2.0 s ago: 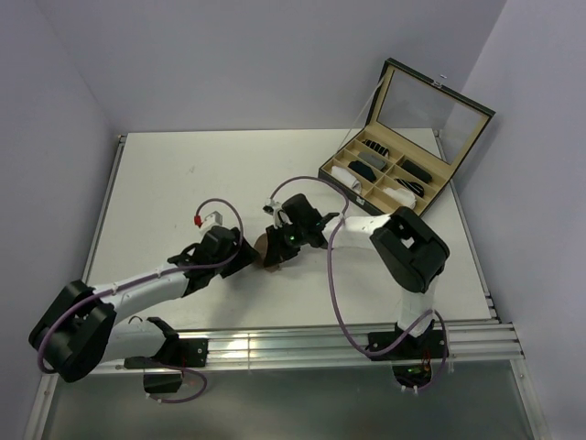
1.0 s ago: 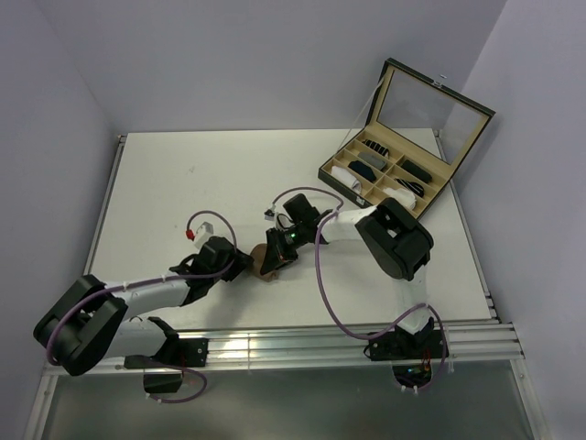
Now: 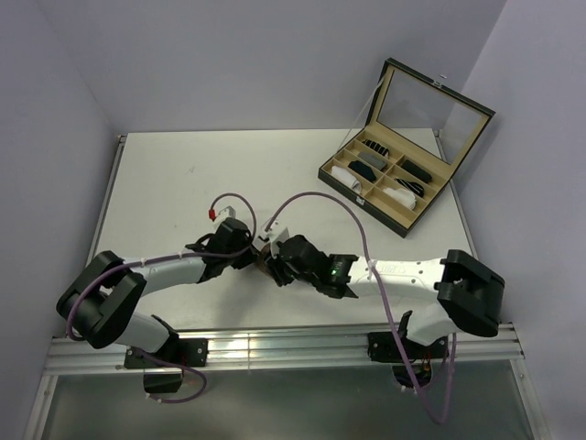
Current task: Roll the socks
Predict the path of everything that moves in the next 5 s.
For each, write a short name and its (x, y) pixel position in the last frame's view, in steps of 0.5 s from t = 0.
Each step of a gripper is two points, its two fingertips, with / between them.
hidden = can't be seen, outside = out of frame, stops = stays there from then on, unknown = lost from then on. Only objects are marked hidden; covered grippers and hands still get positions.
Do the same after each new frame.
robot's left gripper: (257, 256)/(260, 255) (259, 256)/(262, 255) (259, 255)/(262, 254) (246, 255)/(260, 248) (237, 266)/(252, 254) (244, 265)/(252, 257) (252, 257)/(253, 257) (255, 255)/(256, 254) (257, 254)/(258, 253) (256, 253)/(260, 251) (246, 261)/(262, 251)
robot's right gripper: (267, 269)/(275, 260) (267, 278)/(277, 267) (270, 272)/(273, 269) (269, 271)/(271, 269) (259, 274)/(262, 273) (259, 274)/(262, 274) (269, 272)/(278, 268) (260, 274)/(274, 261) (260, 278)/(272, 263) (269, 270)/(269, 270) (269, 269)/(269, 269)

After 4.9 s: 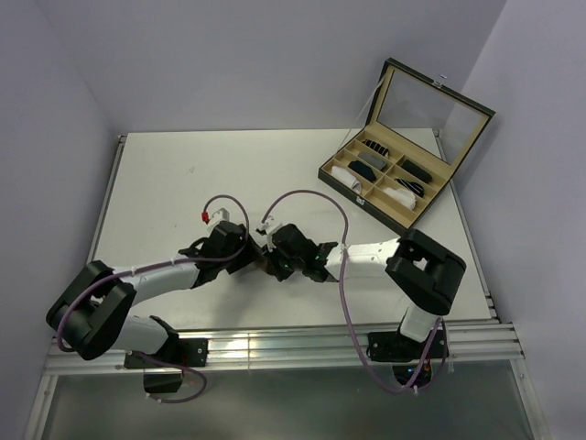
robot's left gripper: (246, 260)/(263, 251) (243, 263)/(259, 251) (244, 260)/(259, 248) (250, 255)/(262, 244) (256, 253)/(262, 247) (258, 252)/(265, 247) (259, 253)/(266, 249) (259, 253)/(266, 249) (261, 253)/(268, 249) (261, 251)/(268, 247) (244, 237)/(259, 228)
robot's right gripper: (269, 269)/(269, 269) (265, 269)/(265, 269) (266, 269)/(266, 269) (270, 268)/(270, 268) (273, 267)/(273, 267) (285, 256)/(294, 255) (269, 269)/(284, 255) (260, 270)/(275, 256) (263, 272)/(277, 259) (271, 262)/(271, 262) (289, 267)/(293, 264)

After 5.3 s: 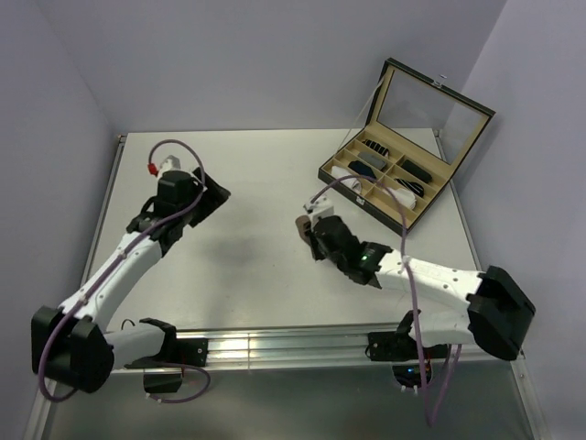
brown sock: (306, 230) hidden hidden hidden hidden hidden hidden hidden hidden hidden (390, 206)
robot's left gripper: (208, 209)/(228, 193) (157, 207)/(184, 192) (162, 229)/(193, 219) stops
robot's right gripper: (310, 240)/(314, 237) (359, 184)/(364, 182) (378, 191)/(383, 189) (383, 209)/(388, 206) (387, 204)/(391, 202) (386, 207)/(390, 204) (386, 208)/(391, 205) (385, 209)/(394, 204) (386, 210)/(397, 204) (392, 213)/(399, 210) (392, 213)/(401, 210)

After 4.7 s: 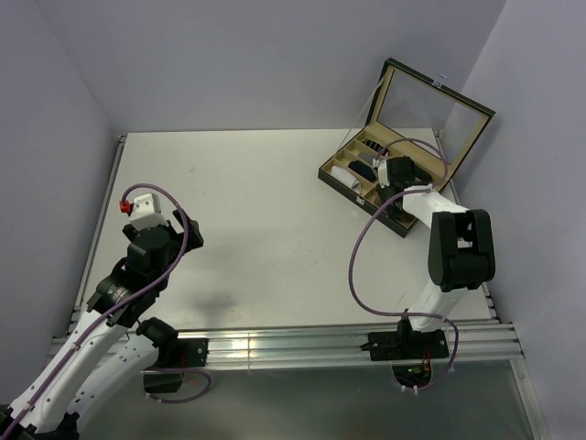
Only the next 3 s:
robot's left gripper: (164, 231)/(195, 222) (164, 232)/(195, 222) (164, 232)/(195, 222) (163, 231)/(194, 222) (142, 222)/(176, 209) (103, 220)/(138, 201) (97, 226)/(131, 204)
robot's right gripper: (393, 214)/(400, 211) (391, 204)/(402, 201) (389, 212)/(396, 210) (393, 205)/(402, 204) (468, 159)/(496, 173) (499, 238)/(537, 262) (486, 249)/(527, 270)

